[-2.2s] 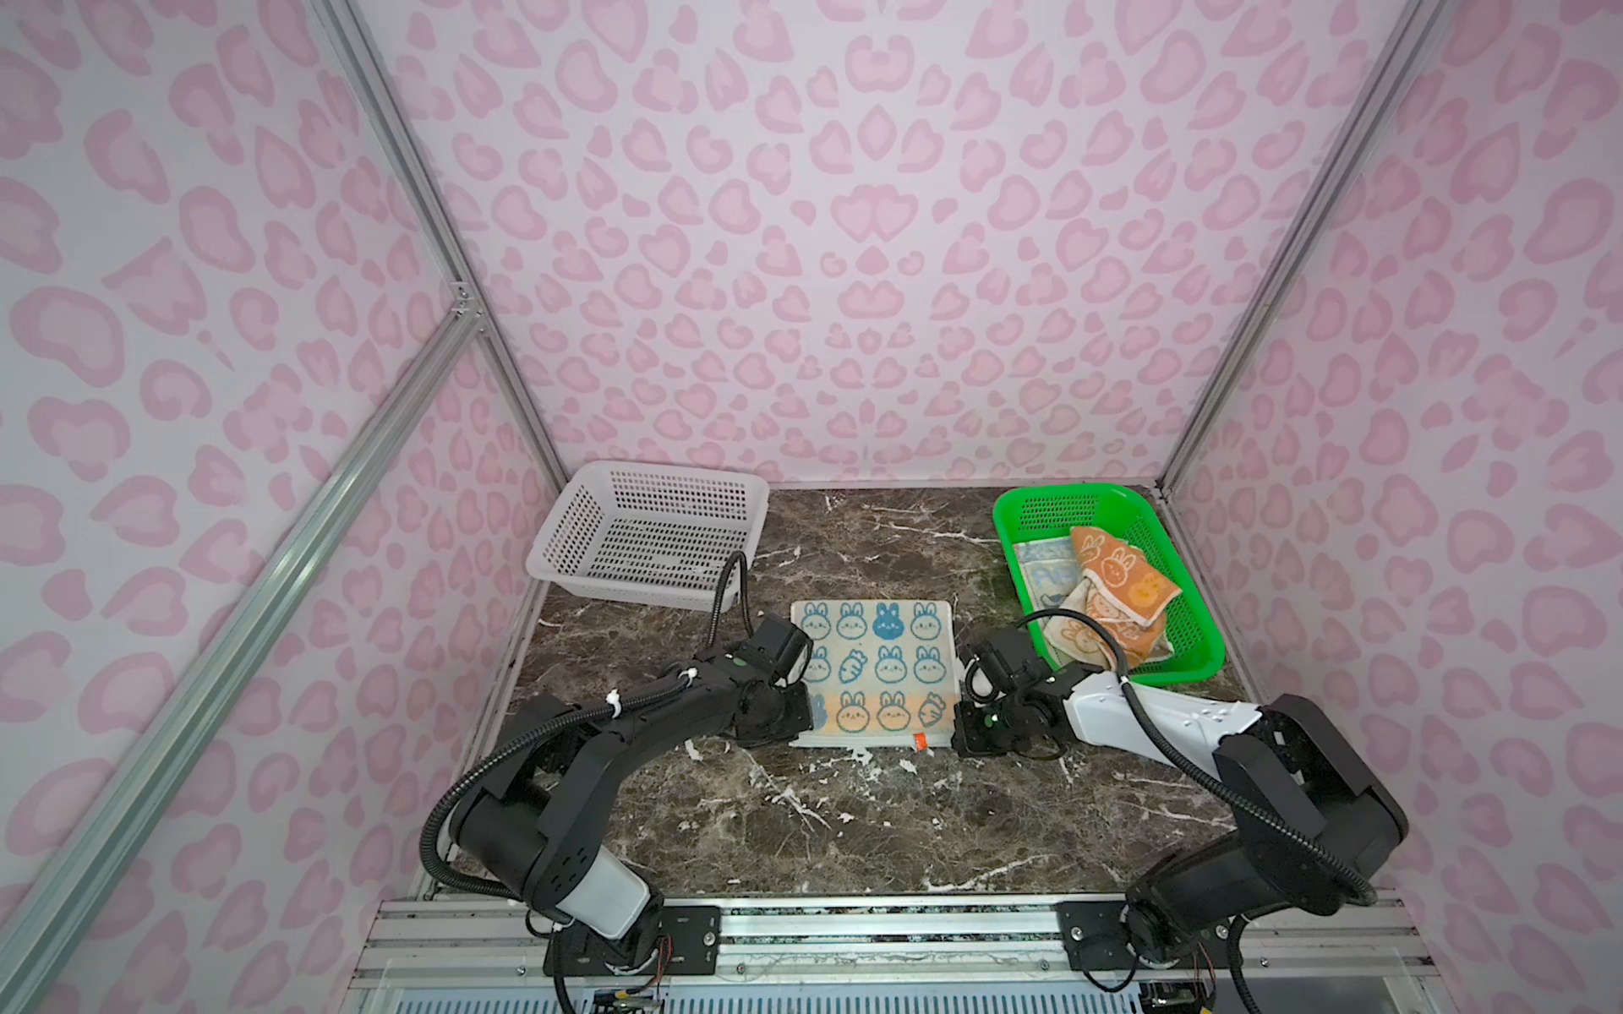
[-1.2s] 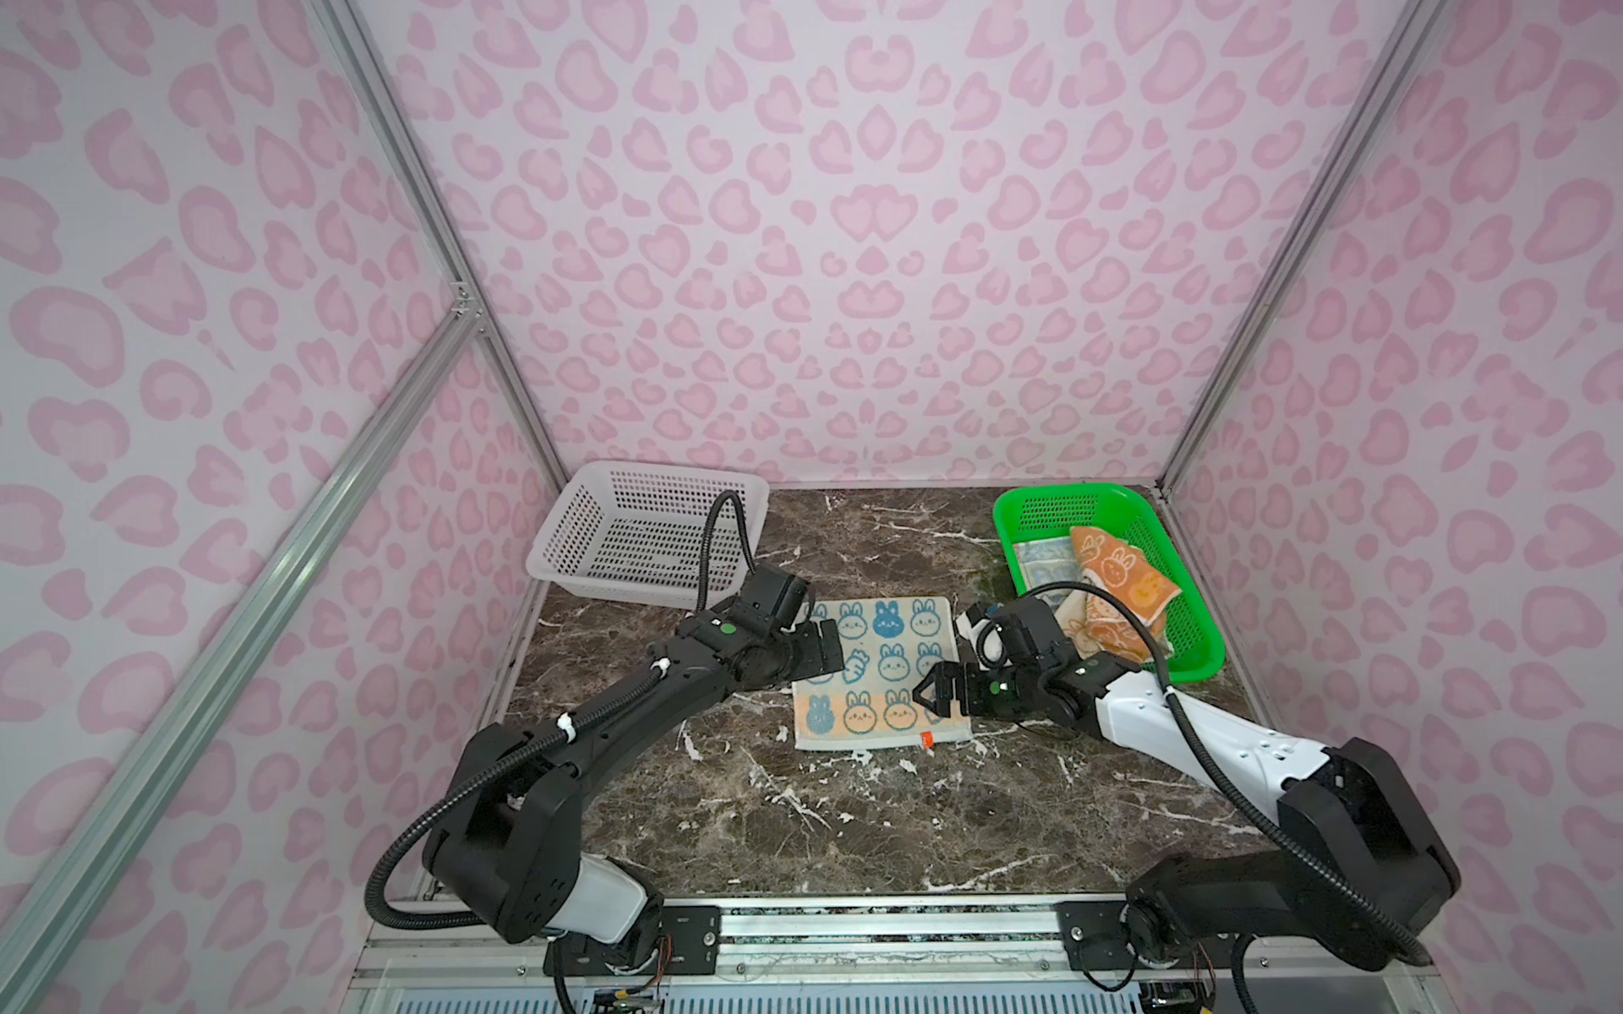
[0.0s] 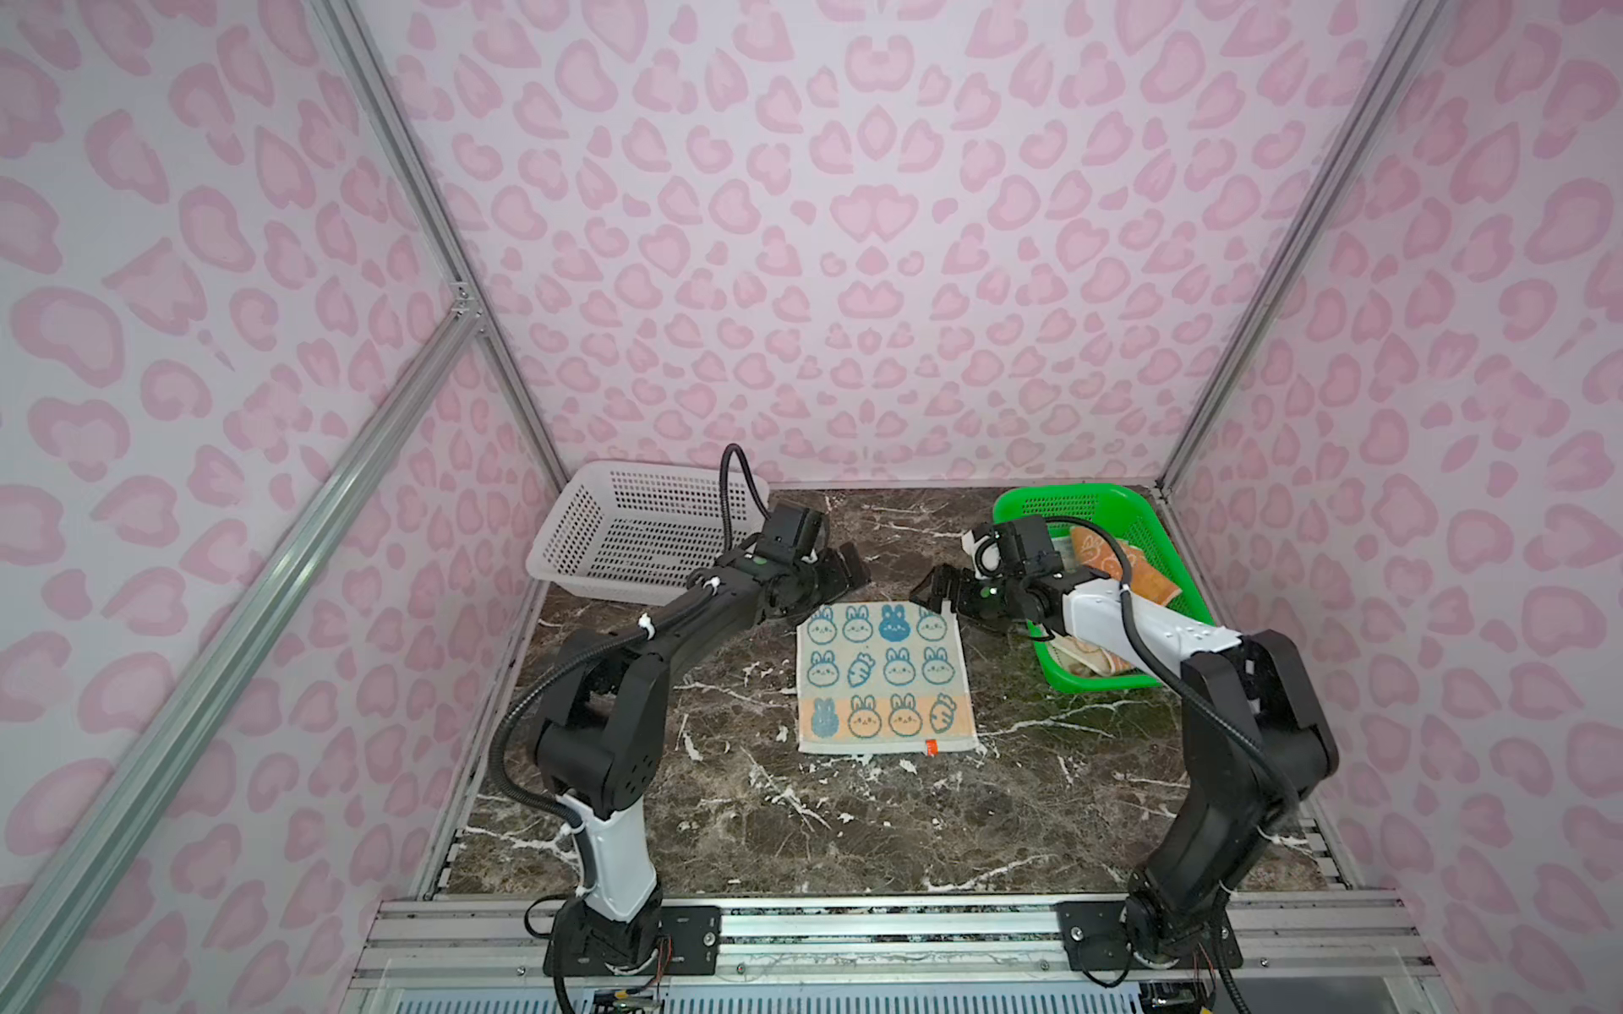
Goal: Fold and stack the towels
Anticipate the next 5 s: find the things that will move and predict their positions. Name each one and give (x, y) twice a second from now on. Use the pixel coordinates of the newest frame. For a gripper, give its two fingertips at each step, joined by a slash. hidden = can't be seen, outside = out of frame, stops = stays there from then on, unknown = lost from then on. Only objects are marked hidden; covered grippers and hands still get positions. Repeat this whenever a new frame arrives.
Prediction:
robot's left gripper: (819, 604)/(868, 574) (815, 614)/(859, 584) (807, 639)/(855, 615) (797, 627)/(852, 608) (793, 644)/(849, 627) (791, 655)/(846, 640) (783, 650)/(839, 639) (783, 640)/(817, 636) (788, 639)/(804, 638) (800, 633)/(802, 633) (803, 608)/(805, 608)
robot's right gripper: (912, 596)/(956, 616) (901, 590)/(943, 612) (899, 616)/(940, 631) (921, 626)/(970, 631) (933, 627)/(963, 627) (938, 624)/(952, 624) (943, 628)/(944, 628) (943, 630)/(945, 630) (943, 631)/(945, 631) (946, 627)/(948, 627) (956, 610)/(958, 610)

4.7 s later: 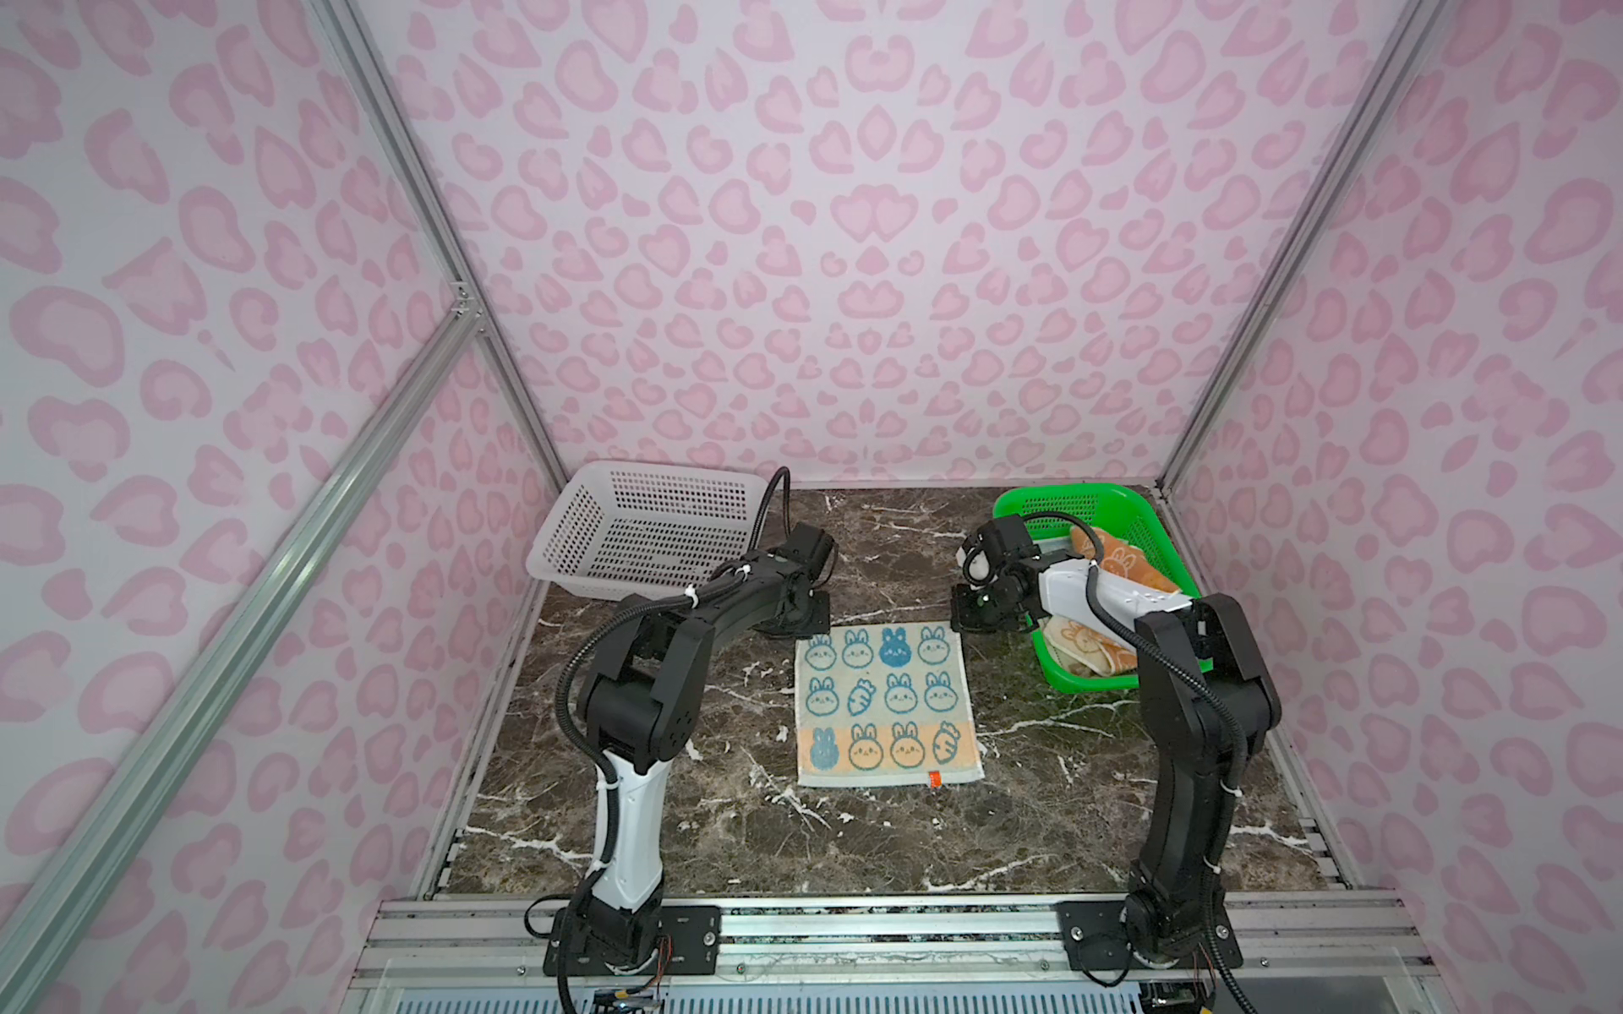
robot's left gripper: (803, 629)/(805, 629) (798, 605)/(800, 605) (793, 667)/(795, 667) (801, 679)/(803, 679) (800, 651)/(802, 651) (800, 672)/(802, 672) (799, 693)/(803, 693) (796, 672)/(832, 674) (823, 699)/(858, 694) (823, 715)/(858, 711) (800, 691)/(837, 689)
robot's right gripper: (952, 623)/(954, 624) (959, 607)/(960, 607) (965, 676)/(966, 676) (956, 683)/(957, 683) (963, 646)/(965, 646) (973, 671)/(975, 671) (969, 693)/(971, 694) (946, 670)/(996, 677) (922, 692)/(969, 704) (927, 693)/(975, 703) (934, 689)/(985, 696)

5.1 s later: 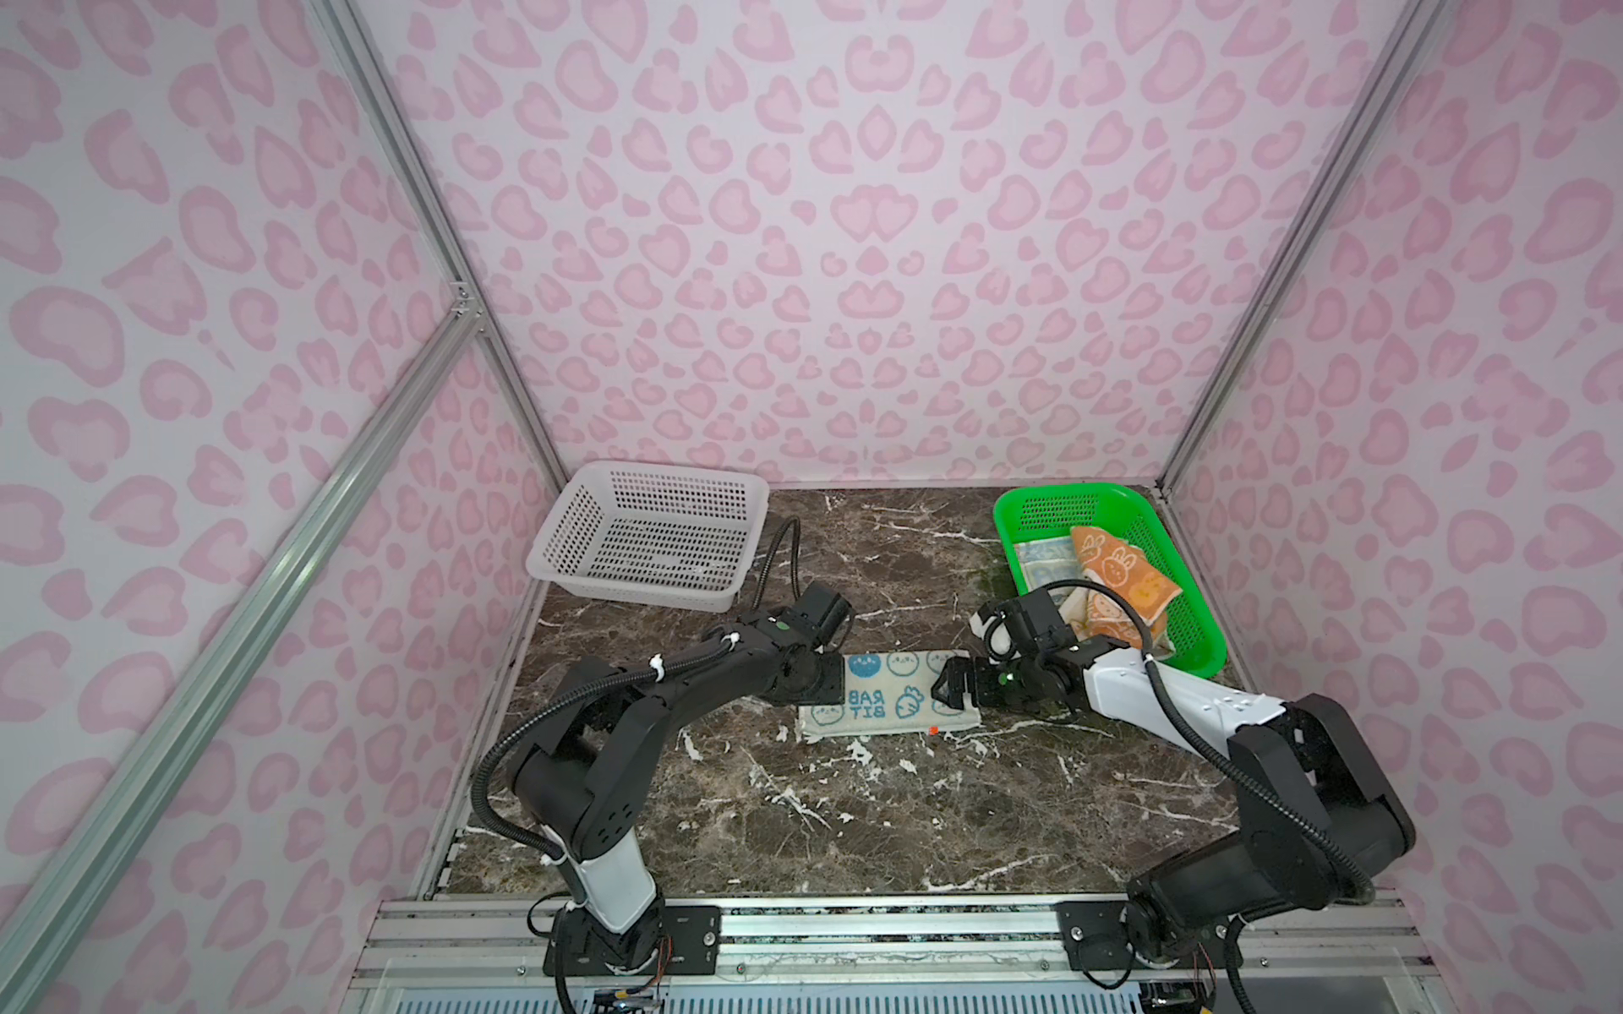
white towel with blue bunnies: (888, 695) (888, 695) (890, 695) (871, 690) (834, 657) (796, 597) (769, 568) (746, 545) (730, 550) (715, 556) (700, 560)
robot's left gripper: (801, 693)/(838, 691) (797, 706)/(829, 706) (817, 709)/(827, 709) (802, 696)/(805, 696) (774, 625)/(777, 626) (748, 557)/(750, 559) (708, 509)/(710, 511) (665, 508)/(668, 510) (657, 517)/(660, 519) (640, 533)/(643, 535) (632, 552)/(634, 553)
robot's right gripper: (933, 693)/(985, 699) (927, 702)/(980, 707) (916, 704)/(968, 708) (916, 705)/(969, 708) (906, 661)/(958, 662) (878, 602)/(927, 600) (857, 612)/(907, 603) (844, 635)/(893, 621) (843, 629)/(891, 610) stops

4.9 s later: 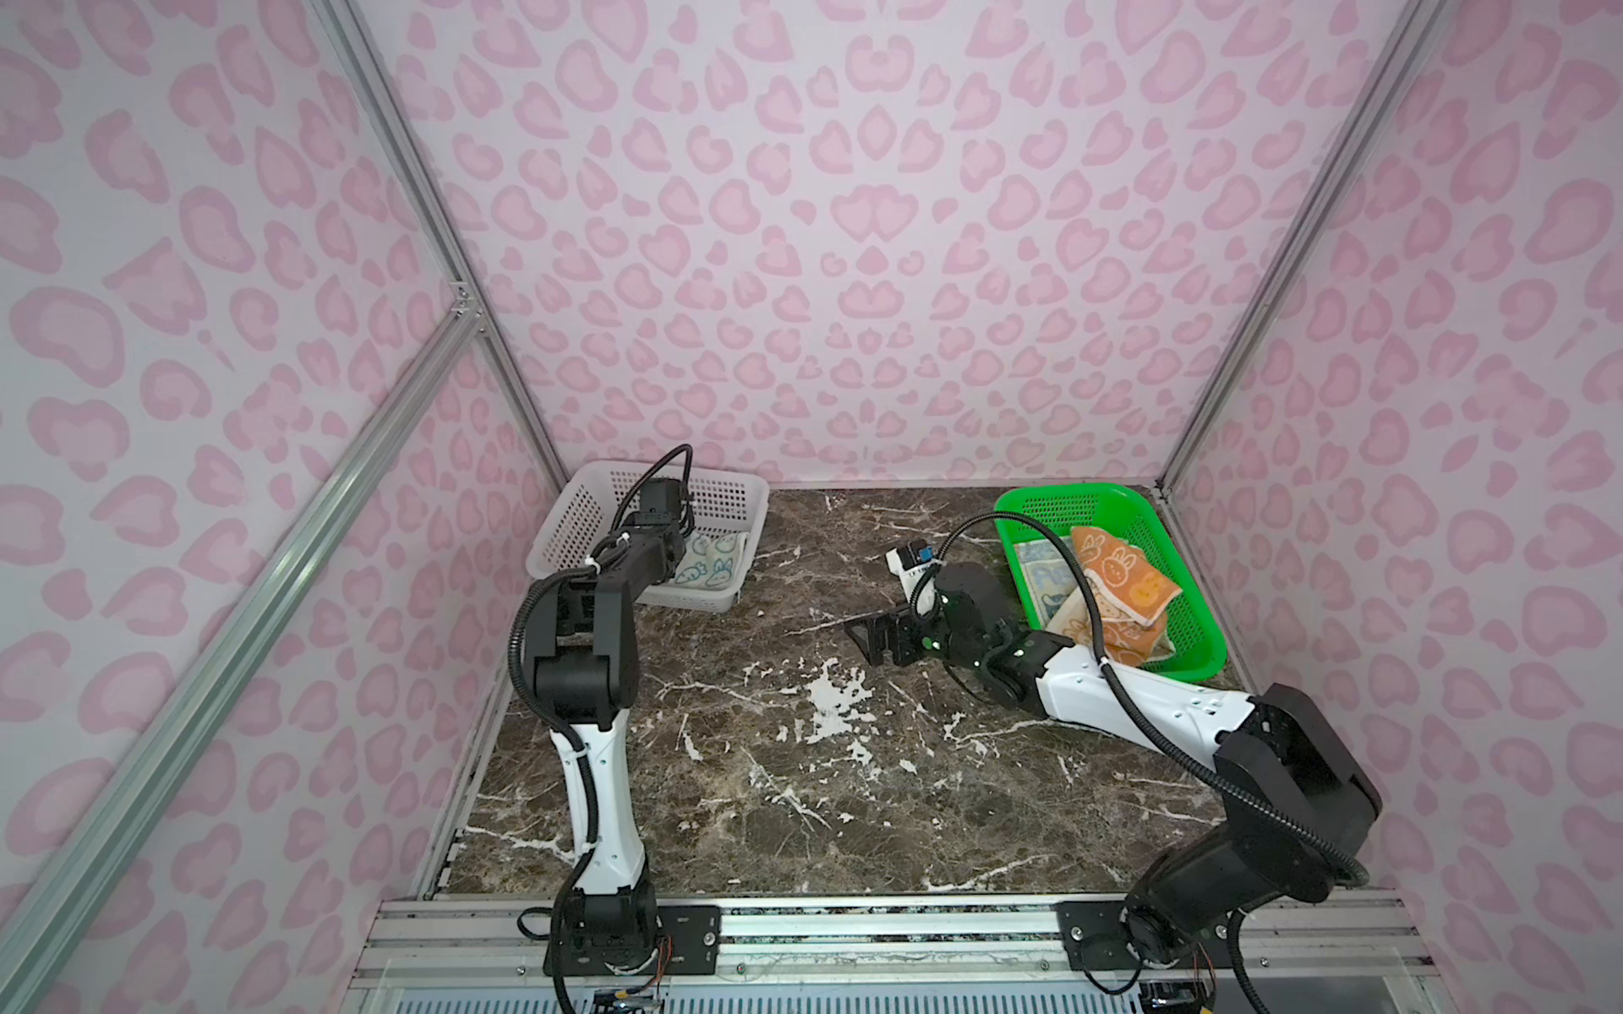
white towel with blue bunnies: (702, 560) (690, 560) (680, 560) (664, 560) stops
orange bunny towel: (1116, 593) (1116, 593) (1116, 593) (1116, 593) (1116, 593) (1110, 603) (1108, 606) (1106, 599) (1089, 567) (1088, 565) (1021, 559)
robot's left gripper: (637, 550)/(639, 551) (617, 558)/(619, 560) (587, 543)/(623, 559) (581, 488)/(640, 500) (712, 505)/(775, 522) (885, 552)/(938, 585) (955, 543)/(1005, 582) (964, 539)/(1016, 578) (929, 538)/(990, 573) (906, 546)/(976, 573) (854, 569)/(927, 591)
robot's right gripper: (846, 626)/(894, 607) (845, 628)/(893, 611) (845, 629)/(893, 612) (846, 626)/(895, 609) (900, 601)/(955, 594) (1075, 564)/(1134, 592) (1091, 556)/(1124, 573) (1100, 558)/(1101, 559) (1107, 518)/(1109, 518) (1111, 516)/(1113, 517) (1018, 505)/(1019, 505)

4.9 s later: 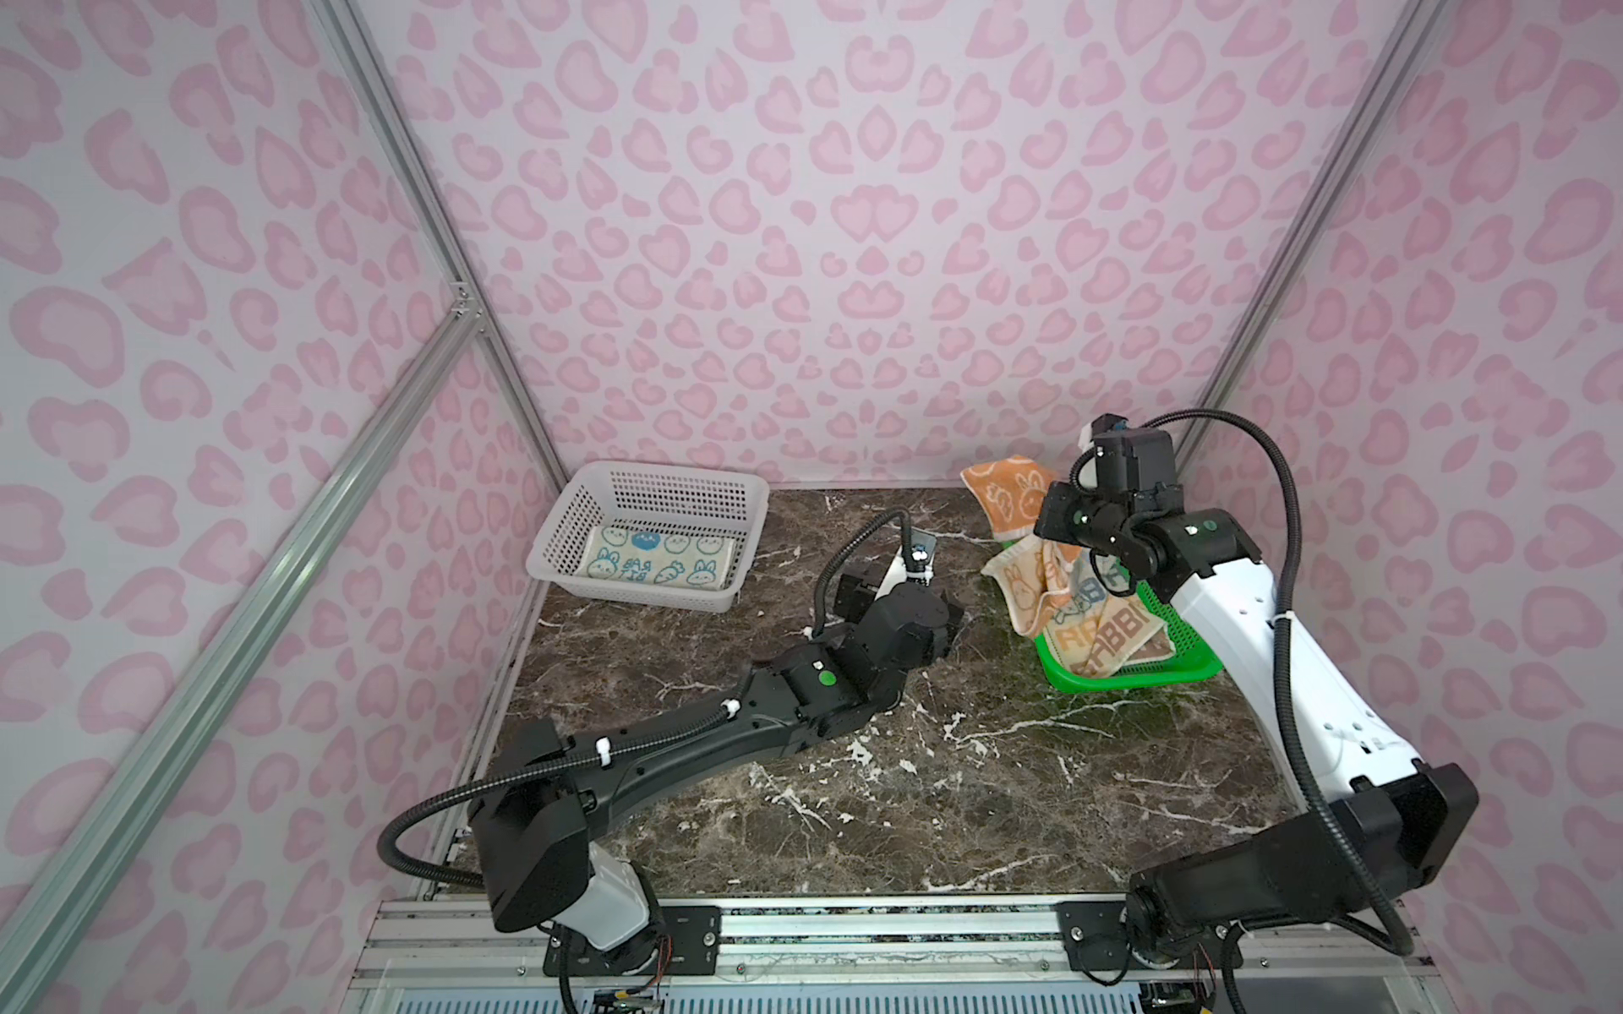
orange bunny towel: (1042, 545) (936, 617) (905, 636) (902, 636) (894, 637) (880, 641) (879, 651) (877, 651) (871, 653) stops
robot's left gripper: (874, 565)/(945, 589) (774, 626)/(848, 638) (769, 669)/(839, 677) (799, 669)/(865, 674) (806, 677)/(871, 684) (800, 682)/(865, 689) (795, 686)/(860, 691) (799, 688)/(863, 692) (784, 686)/(848, 685) (795, 652)/(833, 639) (802, 652)/(834, 639)
robot's right gripper: (1049, 506)/(1050, 506) (930, 580)/(974, 586) (926, 661)/(970, 661) (955, 648)/(1001, 654) (959, 639)/(1001, 643) (914, 657)/(943, 652) (946, 666)/(977, 662) (941, 681)/(963, 678) (945, 674)/(947, 674) (935, 663)/(936, 663) (938, 662)/(940, 662)

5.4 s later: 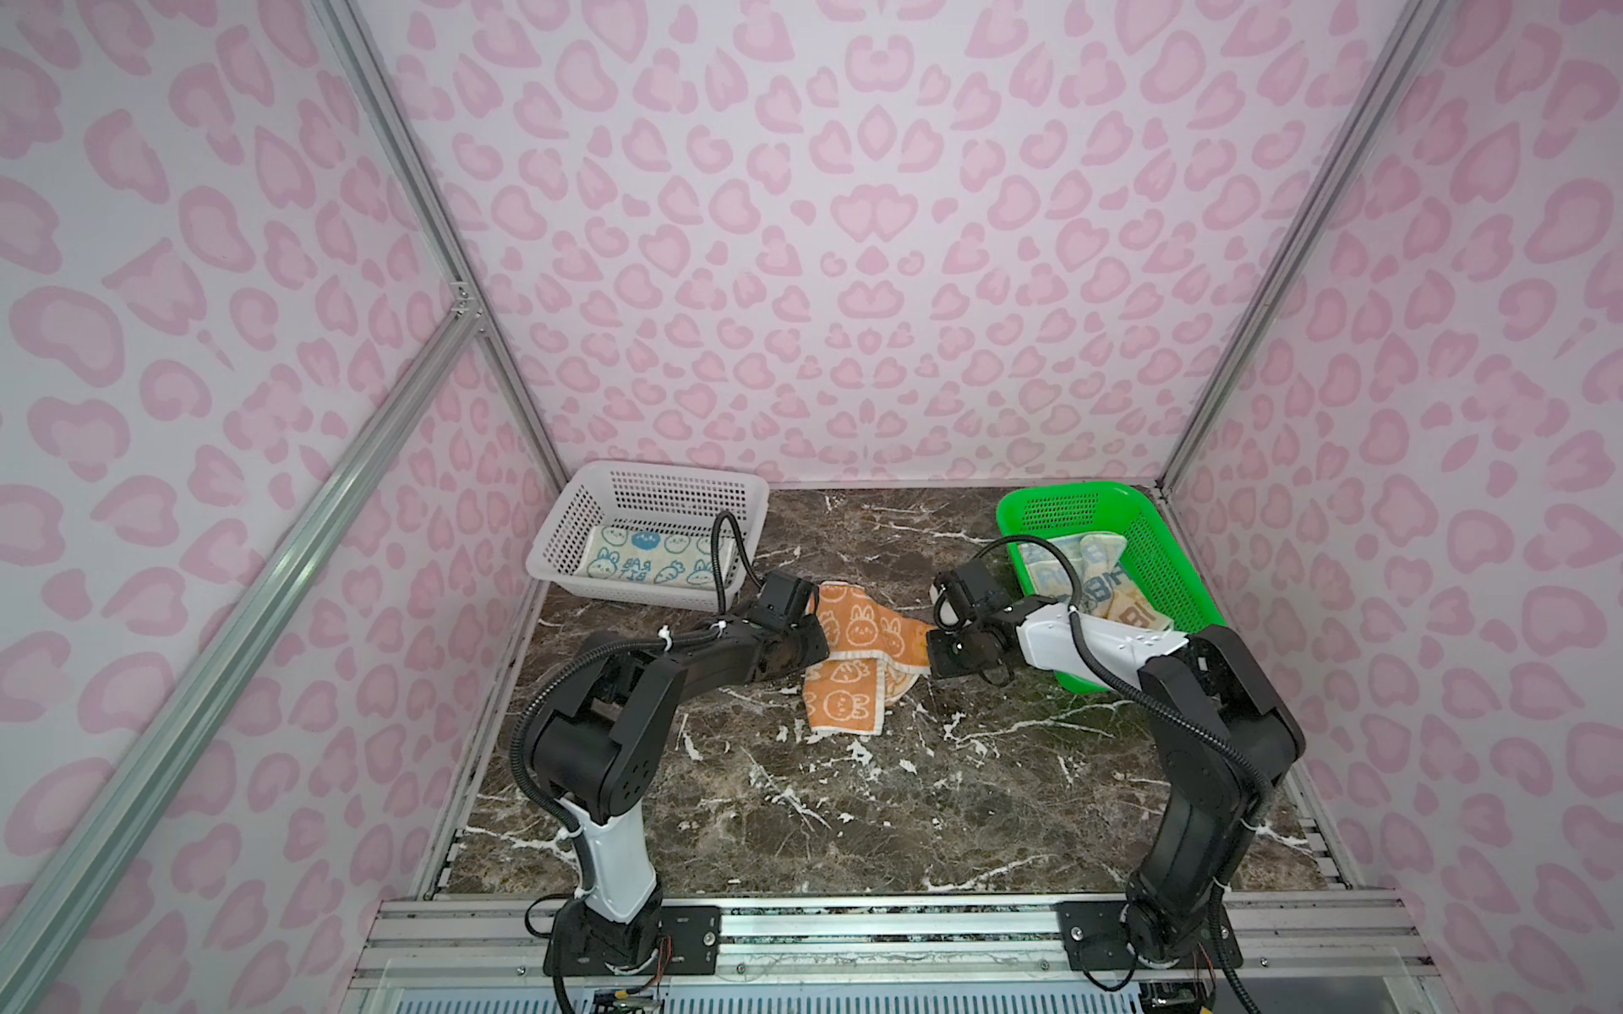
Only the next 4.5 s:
orange bunny towel: (862, 657) (862, 657) (857, 662) (854, 665) (852, 667) (852, 667) (852, 667) (854, 665) (858, 611) (878, 560)
robot's left gripper: (803, 654)/(824, 645) (806, 656)/(816, 653) (802, 662)/(804, 662) (795, 654)/(797, 653) (793, 658)/(801, 657) (793, 661)/(802, 660) (802, 655)/(804, 655) (797, 636)/(799, 635) (782, 553)/(785, 552) (746, 460)/(748, 459)
robot's right gripper: (936, 661)/(938, 660) (936, 660)/(937, 660) (934, 661)/(935, 661) (929, 659)/(930, 658) (928, 660)/(929, 659) (927, 660)/(928, 659) (927, 660)/(928, 660) (936, 642)/(937, 642) (940, 570)/(942, 569) (967, 482)/(969, 481)

